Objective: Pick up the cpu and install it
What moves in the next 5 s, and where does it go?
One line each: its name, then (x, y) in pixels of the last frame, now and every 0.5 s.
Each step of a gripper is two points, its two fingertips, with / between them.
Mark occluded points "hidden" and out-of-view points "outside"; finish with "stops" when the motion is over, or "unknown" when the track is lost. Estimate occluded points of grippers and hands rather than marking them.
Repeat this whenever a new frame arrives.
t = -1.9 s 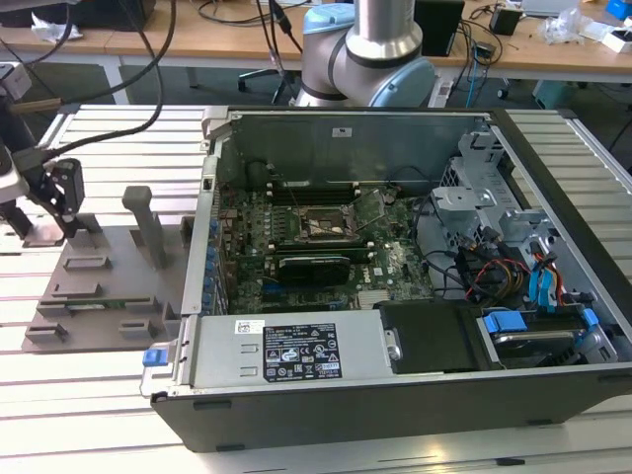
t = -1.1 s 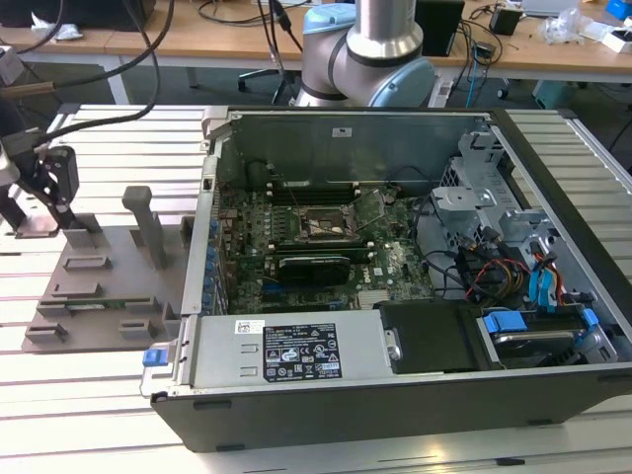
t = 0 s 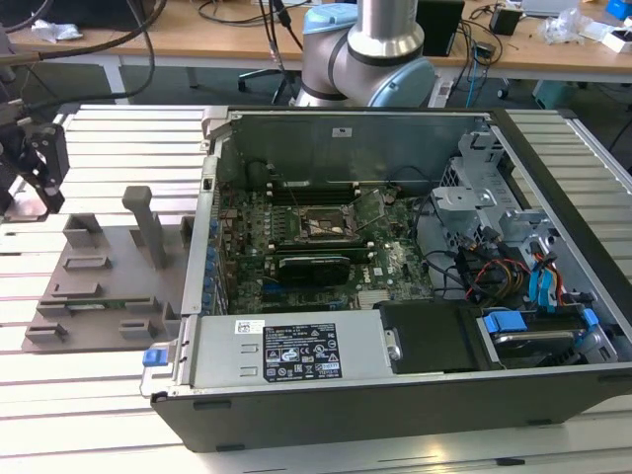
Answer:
silver square CPU: (26, 209) (22, 203) (18, 197) (11, 187) (5, 177) (1, 168) (21, 168) (41, 167) (53, 167) (64, 167) (78, 167)
gripper: (62, 214)/(22, 216) (58, 208)/(17, 210) (54, 202)/(13, 204) (49, 192)/(6, 194) (42, 181)/outside (39, 175)/outside (51, 175)/(7, 177) (74, 174)/(31, 176) (86, 174)/(42, 176) (101, 174)/(57, 176) (111, 174)/(68, 176)

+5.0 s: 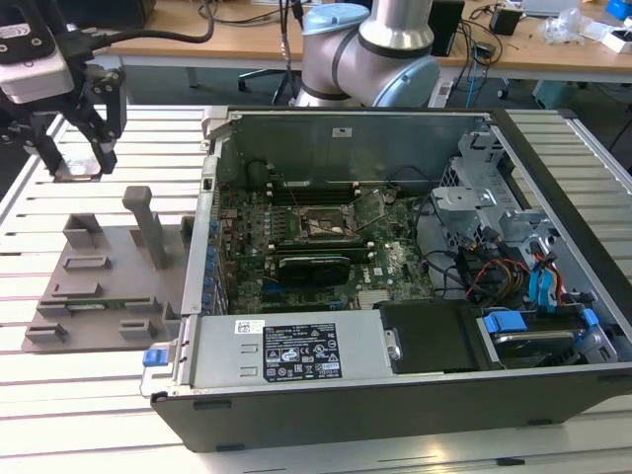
silver square CPU: (78, 167) (89, 167) (100, 167) (111, 167) (123, 166) (134, 166) (146, 165) (158, 165) (166, 164) (176, 164) (190, 163)
gripper: (111, 174)/(68, 176) (122, 174)/(79, 176) (132, 174)/(89, 176) (141, 174)/(98, 176) (151, 174)/(108, 175) (162, 173)/(120, 175) (175, 173)/(133, 175) (185, 173)/(144, 175) (193, 173)/(152, 175) (201, 173)/(160, 175) (214, 173)/(172, 175)

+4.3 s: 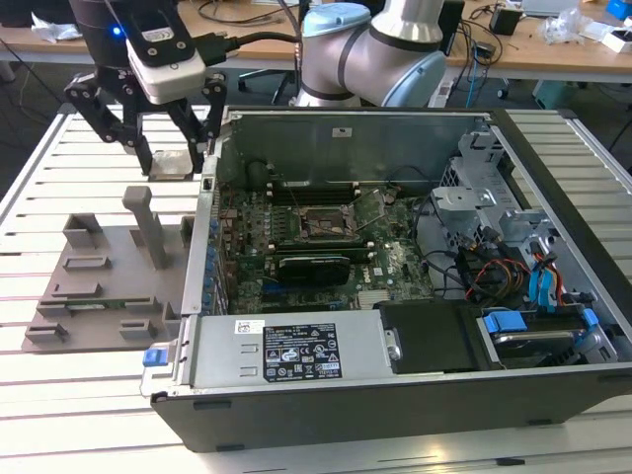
silver square CPU: (171, 164) (184, 163) (198, 163) (211, 163) (224, 162) (237, 163) (250, 165) (263, 167) (275, 168) (285, 170) (293, 171)
gripper: (199, 173)/(157, 175) (209, 173)/(167, 175) (221, 173)/(180, 175) (232, 173)/(191, 175) (245, 170)/(205, 171) (257, 170)/(218, 171) (270, 170)/(232, 171) (286, 173)/(249, 174) (295, 175)/(259, 176) (303, 177)/(267, 178) (310, 179)/(274, 179)

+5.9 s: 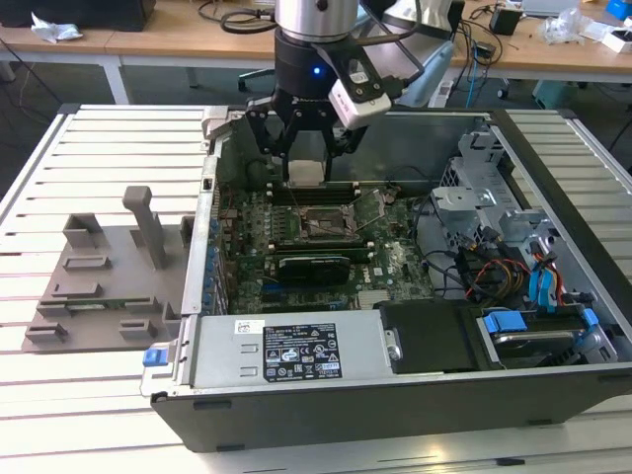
silver square CPU: (306, 173) (314, 173) (320, 173) (326, 174) (330, 176) (332, 178) (333, 180) stops
gripper: (322, 180)/(288, 180) (328, 179)/(294, 180) (336, 179)/(302, 180) (342, 180)/(308, 180) (347, 181)/(314, 182) (347, 184)/(315, 185) (349, 186)/(318, 187) stops

